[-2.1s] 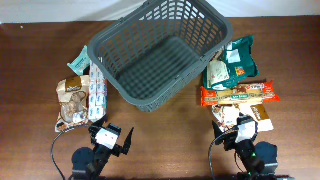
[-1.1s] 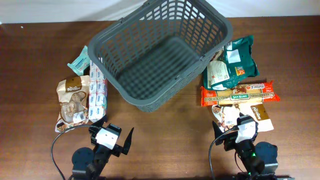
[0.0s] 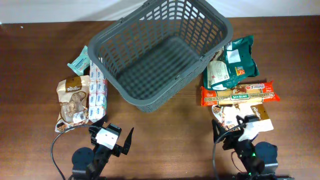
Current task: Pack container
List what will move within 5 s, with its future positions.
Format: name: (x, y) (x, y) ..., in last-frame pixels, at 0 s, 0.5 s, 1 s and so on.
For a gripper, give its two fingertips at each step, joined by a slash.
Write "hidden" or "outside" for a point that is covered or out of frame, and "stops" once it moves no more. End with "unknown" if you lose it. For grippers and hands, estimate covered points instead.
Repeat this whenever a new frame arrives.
robot's left gripper: (109, 117)/(132, 129) (109, 117)/(132, 129) (109, 117)/(132, 129) (109, 117)/(132, 129) (109, 117)/(133, 129) (114, 113)/(138, 129) (125, 111)/(147, 129) (138, 108)/(159, 136) (143, 114)/(143, 114) (152, 116)/(152, 116) (145, 107)/(145, 107)
robot's right gripper: (214, 121)/(236, 117) (215, 117)/(227, 122) (214, 88)/(235, 91) (230, 21)/(230, 21) (207, 35)/(207, 35) (209, 37)/(209, 37) (209, 38)/(209, 38) (209, 38)/(209, 38) (209, 38)/(209, 38) (209, 38)/(209, 38) (210, 41)/(210, 41)

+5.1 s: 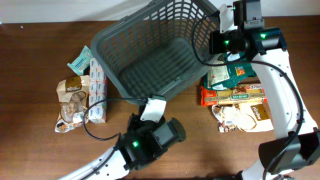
grey plastic basket: (162, 53) (166, 47) (170, 46) stops
dark green bag: (230, 64) (234, 64) (235, 65) (235, 65) (234, 64) (234, 64) (233, 63) (232, 62) (239, 51) (255, 30) (244, 9)
robot's left gripper: (143, 106)/(143, 106) (122, 88)/(122, 88) (112, 78)/(112, 78) (99, 79)/(99, 79) (84, 85)/(84, 85) (74, 86)/(104, 84) (75, 87)/(105, 85) (76, 89)/(106, 88) stops
robot's right gripper: (211, 42)/(211, 42) (212, 51)/(212, 51) (201, 62)/(201, 62) (234, 29)/(234, 29) (275, 50)/(275, 50) (257, 68)/(273, 78) (238, 65)/(253, 70) (233, 65)/(239, 67) (238, 65)/(239, 65) (264, 33)/(265, 34) outside

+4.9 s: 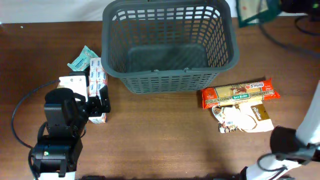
dark green bag: (258, 4) (191, 29) (203, 36) (201, 44) (199, 51) stops
robot's right gripper: outside (200, 21)/(202, 20) (207, 32)/(208, 32) (206, 41)/(207, 41) (199, 37)/(219, 37) (259, 32)/(285, 43) (257, 55)/(279, 71) (244, 76)/(261, 93) (238, 85)/(251, 103) (240, 85)/(249, 97) (243, 87)/(244, 89)

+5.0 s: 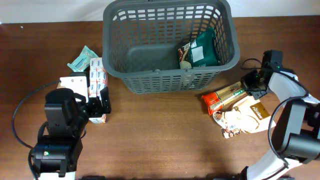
grey plastic basket: (170, 46) (170, 46) (170, 45) (155, 45) (139, 44) (135, 44) stops
dark green bag: (199, 51) (199, 51) (199, 51) (188, 53) (176, 56) (173, 57) stops
orange spaghetti packet: (238, 91) (243, 75) (261, 32) (246, 22) (228, 14) (199, 18) (158, 43) (145, 55) (142, 63) (139, 71) (138, 71)
robot's right gripper: (243, 87)/(245, 90) (249, 75)/(249, 76) (279, 5)/(280, 5) (208, 4)/(209, 3) outside outside (144, 37)/(145, 37) (141, 55)/(141, 54) (138, 48)/(148, 26) (210, 24)/(225, 25) (194, 36)/(211, 38)

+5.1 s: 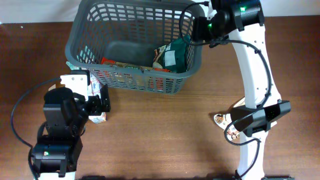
grey plastic basket: (135, 44) (139, 44) (148, 45) (164, 46) (166, 46) (167, 46) stops
dark green bag: (173, 57) (176, 57) (184, 58) (196, 58) stops
orange spaghetti packet: (138, 71) (142, 72) (149, 73) (160, 75) (161, 76) (162, 77) (162, 79) stops
robot's right gripper: (193, 36)/(211, 38) (195, 43)/(213, 45) (211, 46)/(228, 49) (225, 46)/(244, 48) (225, 38)/(241, 36) (224, 33)/(232, 30) (215, 34)/(237, 26) (232, 24)/(263, 25) (244, 57)/(277, 60) (250, 114)/(278, 126) (237, 117)/(256, 135)

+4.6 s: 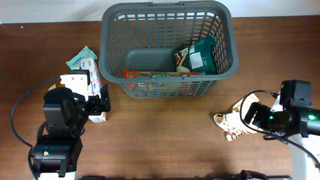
beige and brown pouch: (245, 117) (245, 117) (245, 116) (248, 109) (266, 73) (231, 25) (168, 25) (154, 32) (152, 38) (152, 48) (151, 57)
robot's right gripper: (248, 117)/(274, 130) (236, 116)/(254, 135) (230, 112)/(243, 129) (234, 118)/(234, 118) (259, 80)/(259, 80) (238, 21)/(238, 21) (173, 32)/(173, 32) (168, 38)/(168, 38) (163, 41)/(163, 41) (157, 51)/(159, 37) (175, 32)/(197, 7)

